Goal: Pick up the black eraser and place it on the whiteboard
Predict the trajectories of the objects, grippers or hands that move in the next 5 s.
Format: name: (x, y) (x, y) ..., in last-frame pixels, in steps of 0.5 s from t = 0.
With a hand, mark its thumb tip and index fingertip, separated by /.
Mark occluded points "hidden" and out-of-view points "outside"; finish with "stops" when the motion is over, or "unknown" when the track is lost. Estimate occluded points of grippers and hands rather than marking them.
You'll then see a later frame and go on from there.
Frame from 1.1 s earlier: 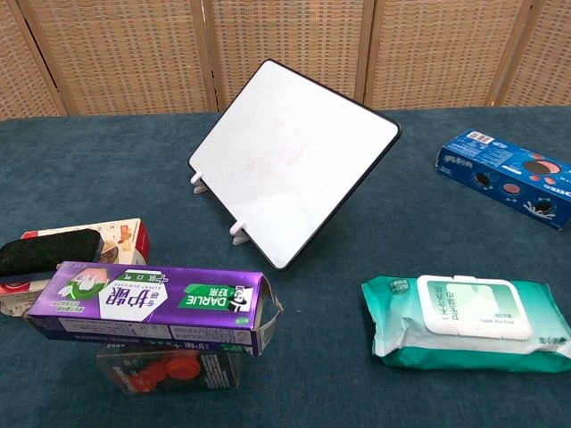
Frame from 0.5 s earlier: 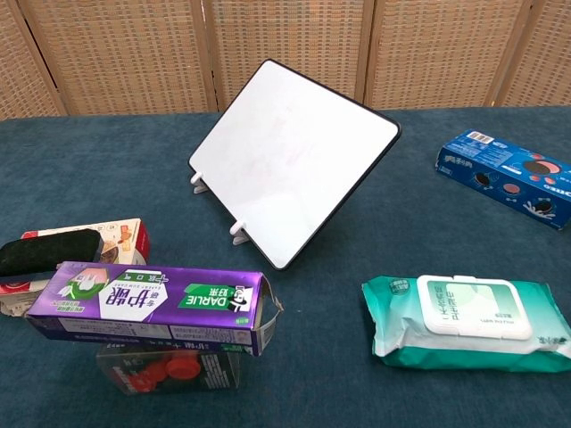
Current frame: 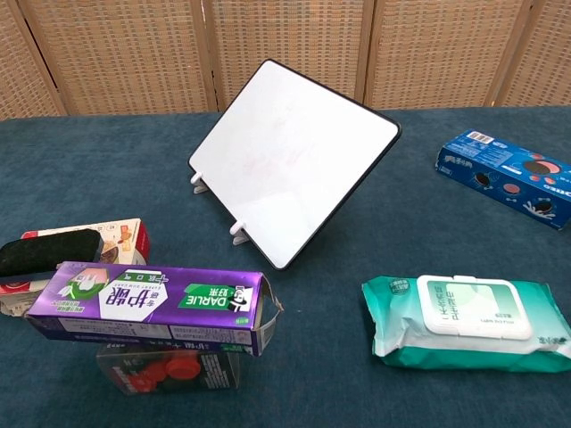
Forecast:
black eraser: (49, 255) (49, 255) (49, 255) (49, 255) (49, 255) (50, 254) (52, 252) (54, 206) (92, 142) (149, 99) (200, 105)
five-fingered robot hand: outside (0, 245)/(13, 189) (0, 255)/(20, 199) (18, 269)/(47, 214) (36, 273)/(66, 223) (44, 271)/(71, 227) (50, 267)/(74, 229) (54, 223)/(74, 185) (94, 161)/(110, 120) (151, 119)/(166, 77) (203, 126)/(220, 87)

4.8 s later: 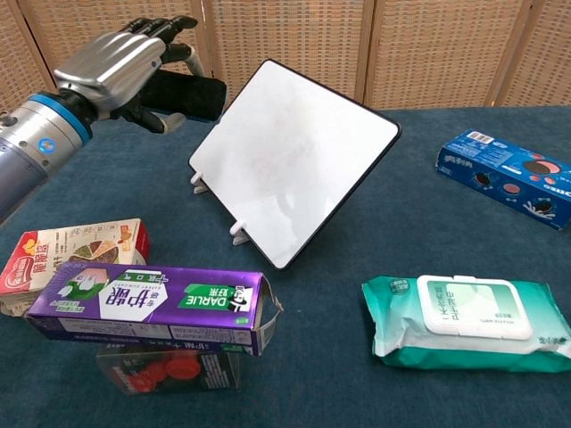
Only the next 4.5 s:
black eraser: (180, 95) (229, 120) (259, 132) (266, 138) (264, 142) stops
purple toothpaste box: (153, 308) (167, 311) (178, 316) (184, 319) stops
five-fingered robot hand: (184, 117)/(201, 77) (232, 140)/(248, 102) (259, 150)/(276, 113) (264, 156)/(281, 118) (261, 161)/(277, 122) (260, 164)/(275, 124) (258, 166)/(278, 110) (246, 162)/(268, 74) (205, 149)/(212, 30) outside

